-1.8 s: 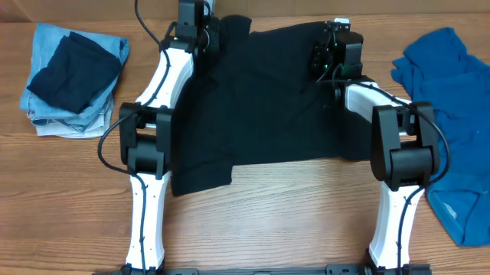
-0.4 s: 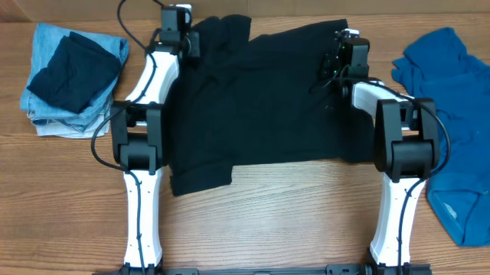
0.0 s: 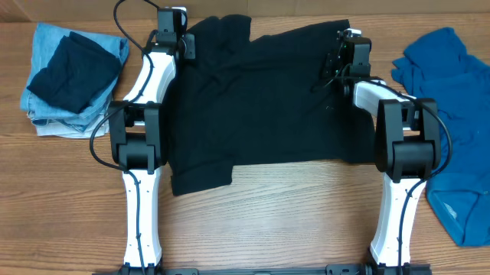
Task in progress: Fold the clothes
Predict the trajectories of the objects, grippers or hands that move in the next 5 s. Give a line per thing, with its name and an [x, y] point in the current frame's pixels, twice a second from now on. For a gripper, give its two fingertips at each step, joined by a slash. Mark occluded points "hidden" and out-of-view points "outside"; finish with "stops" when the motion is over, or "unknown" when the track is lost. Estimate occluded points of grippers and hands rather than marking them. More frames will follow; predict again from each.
robot's left gripper: [181, 41]/[181, 41] [203, 13]/[203, 13] [210, 39]/[210, 39] [195, 40]/[195, 40] [167, 9]/[191, 7] [135, 34]/[173, 24] [192, 43]/[238, 39] [166, 135]/[210, 134] [169, 166]/[207, 164] [173, 187]/[206, 185] [183, 188]/[200, 186]
robot's right gripper: [337, 62]/[337, 62] [337, 62]/[337, 62] [338, 63]/[338, 63] [338, 63]/[338, 63] [323, 57]/[351, 58] [344, 36]/[379, 42] [379, 97]/[417, 116] [369, 137]/[404, 157] [365, 142]/[396, 163] [362, 147]/[393, 167] [366, 149]/[392, 165]

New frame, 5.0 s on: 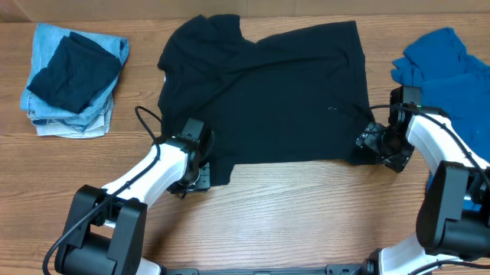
black T-shirt: [265, 99] [265, 99] [265, 99] [266, 102] [267, 111] [267, 105] [265, 98] [265, 93] stops
robot's left gripper: [184, 188]/[199, 186] [191, 188]/[191, 188] [189, 192]/[189, 192] [186, 182]/[186, 182] [179, 190]/[179, 190] [177, 159]/[177, 159] [179, 135]/[179, 135] [169, 102]/[169, 102] [180, 98]/[180, 98] [181, 91]/[183, 91] [168, 76]/[191, 74]
robot's right gripper: [367, 149]/[393, 164] [364, 151]/[387, 166] [374, 163]/[374, 163] [379, 166]/[379, 166] [386, 174]/[386, 174] [387, 156]/[387, 156] [385, 124]/[385, 124] [376, 113]/[376, 113] [370, 113]/[370, 113] [371, 104]/[371, 104] [358, 81]/[383, 93]

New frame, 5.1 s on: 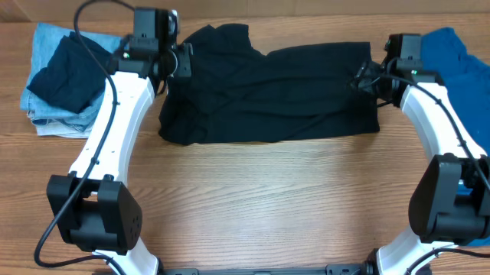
robot's left gripper: [169, 61]/[188, 60] [203, 103]/[203, 103] [190, 115]/[190, 115] [180, 122]/[180, 122] [182, 119]/[182, 119] [183, 119]/[183, 119] [184, 117]/[184, 117] [184, 117]/[185, 117] [185, 91]/[185, 91] [192, 112]/[192, 112] [181, 104]/[182, 104]
robot's right gripper: [360, 80]/[384, 88] [367, 112]/[367, 112] [361, 120]/[361, 120] [360, 120]/[361, 120] [359, 104]/[359, 104] [360, 103]/[360, 103] [354, 107]/[354, 107] [351, 83]/[352, 83] [350, 102]/[350, 102] [359, 125]/[359, 125] [372, 142]/[372, 142]

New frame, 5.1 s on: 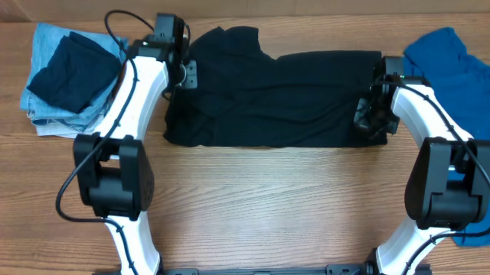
black T-shirt: [272, 96] [270, 99] [266, 108] [263, 114] [263, 114] [263, 114] [263, 114] [263, 114] [264, 112] [264, 110] [264, 108]
robot's left gripper: [184, 84]/[184, 84] [191, 116]/[191, 116] [165, 142]/[165, 142] [160, 80]/[170, 78] [211, 22]/[232, 24] [204, 36]/[223, 43] [211, 45]/[213, 46] [199, 49]/[218, 55] [211, 31]/[228, 39] [217, 42]/[234, 51] [224, 29]/[224, 29]
robot's right gripper: [371, 129]/[371, 129] [365, 131]/[365, 131] [356, 157]/[356, 157] [358, 108]/[364, 110] [364, 48]/[390, 55] [358, 63]/[383, 69] [362, 64]/[379, 68] [362, 70]/[380, 72] [362, 71]/[380, 73] [362, 71]/[380, 73] [358, 68]/[382, 71]

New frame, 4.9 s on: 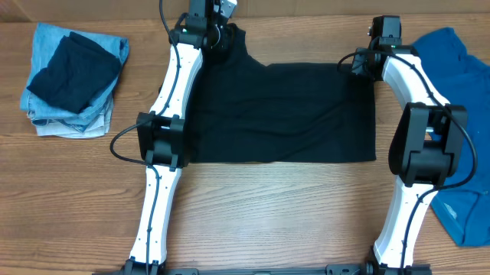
black T-shirt: [264, 108] [264, 108] [265, 97] [260, 93] [259, 96] [258, 103] [256, 109] [255, 114] [253, 120] [254, 123] [254, 125]
robot's left gripper: [224, 30]/[224, 30] [224, 31]/[224, 31] [214, 21]/[214, 21] [198, 22]/[198, 22] [193, 40]/[193, 40] [185, 61]/[185, 61] [189, 58]/[189, 58] [183, 102]/[183, 102] [177, 117]/[178, 117] [180, 123]/[180, 123] [162, 89]/[192, 86]
robot's right gripper: [363, 68]/[379, 71] [353, 71]/[379, 72] [365, 62]/[366, 62] [355, 59]/[355, 59] [344, 58]/[344, 58] [347, 76]/[347, 76] [345, 94]/[345, 94] [344, 104]/[344, 104] [348, 124]/[348, 124] [350, 133]/[350, 133] [339, 118]/[367, 118]

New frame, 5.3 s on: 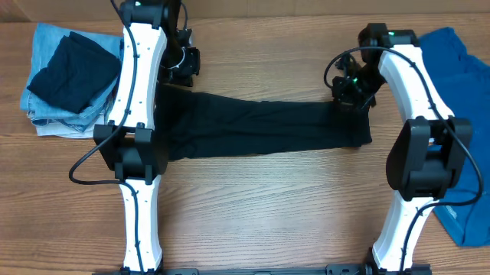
black T-shirt: [255, 126] [255, 126] [261, 125] [276, 123] [277, 122] [277, 122] [277, 122] [273, 121] [254, 117] [250, 116] [250, 116]
robot's left gripper: [191, 84]/[191, 84] [179, 124]/[179, 124] [184, 125]/[184, 125] [165, 122]/[165, 122] [195, 105]/[195, 105] [189, 123]/[189, 123] [176, 94]/[176, 94] [214, 129]/[214, 129] [185, 119]/[186, 120] stops
robot's right gripper: [336, 113]/[337, 113] [328, 114]/[328, 114] [325, 122]/[326, 122] [358, 117]/[361, 117] [331, 114]/[347, 114] [324, 115]/[341, 115] [327, 111]/[346, 111] [327, 112]/[346, 112] [345, 112]/[366, 112] [351, 125]/[365, 131] [347, 135]/[348, 136]

